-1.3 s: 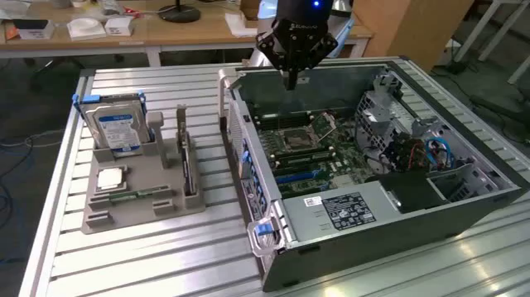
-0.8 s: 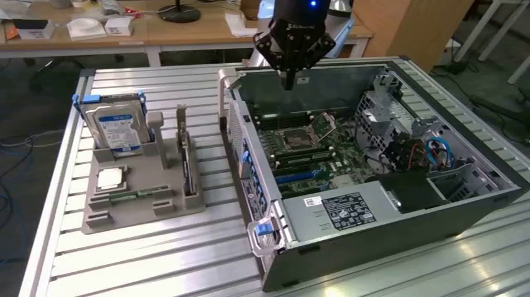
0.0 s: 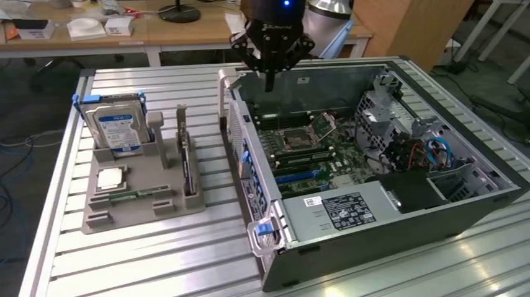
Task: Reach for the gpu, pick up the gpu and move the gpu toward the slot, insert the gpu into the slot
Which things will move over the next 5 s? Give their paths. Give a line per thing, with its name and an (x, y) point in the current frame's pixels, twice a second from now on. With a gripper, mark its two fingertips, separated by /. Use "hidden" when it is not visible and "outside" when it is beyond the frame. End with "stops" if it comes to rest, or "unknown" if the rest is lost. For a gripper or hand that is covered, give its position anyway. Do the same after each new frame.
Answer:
gripper: (266, 90)/(266, 90) (254, 91)/(254, 91) (241, 92)/(241, 92) (227, 93)/(227, 94) (214, 95)/(214, 95) (200, 96)/(199, 96) (185, 98)/(185, 98) (171, 99)/(170, 99) (168, 100)/(168, 100) (175, 99)/(162, 100) (179, 99)/(157, 100)

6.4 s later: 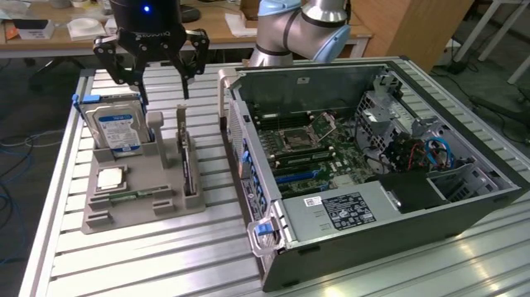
gripper: (184, 98)/(148, 103) (184, 102)/(149, 108) (185, 107)/(150, 113) (185, 111)/(151, 117) (186, 117)/(152, 123) (187, 122)/(153, 127) (188, 125)/(154, 131) (188, 130)/(155, 135) (189, 134)/(156, 138) (189, 137)/(157, 140) (190, 138)/(158, 141)

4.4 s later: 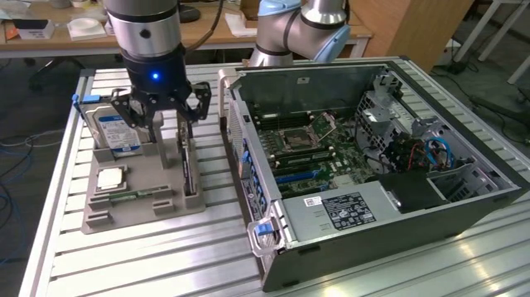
gripper: (189, 136)/(157, 140) (190, 138)/(157, 141) (191, 141)/(159, 143) (194, 144)/(163, 146) (195, 148)/(164, 150) (196, 152)/(165, 154) (197, 156)/(166, 158) (197, 159)/(167, 162) (199, 162)/(169, 165) stops

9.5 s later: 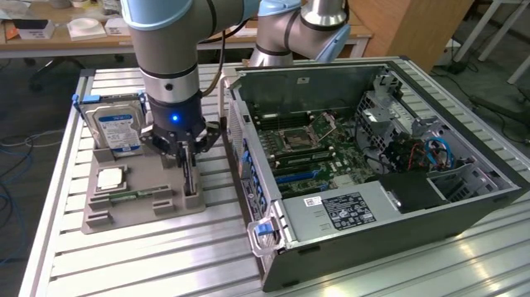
gripper: (195, 163)/(179, 164) (192, 164)/(183, 164) (192, 164)/(183, 164) (192, 164)/(183, 164) (191, 162)/(182, 163) (191, 160)/(182, 161) (191, 158)/(181, 158) (190, 154)/(180, 155) (189, 151)/(180, 151) stops

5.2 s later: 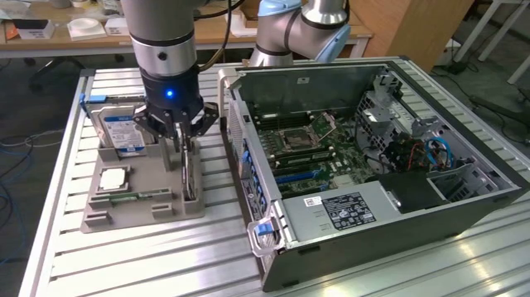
gripper: (189, 149)/(179, 149) (189, 149)/(179, 149) (189, 149)/(179, 149) (190, 149)/(178, 149) (196, 148)/(172, 150) (197, 152)/(171, 154) (197, 155)/(171, 157) (197, 158)/(171, 161) (196, 161)/(171, 164) stops

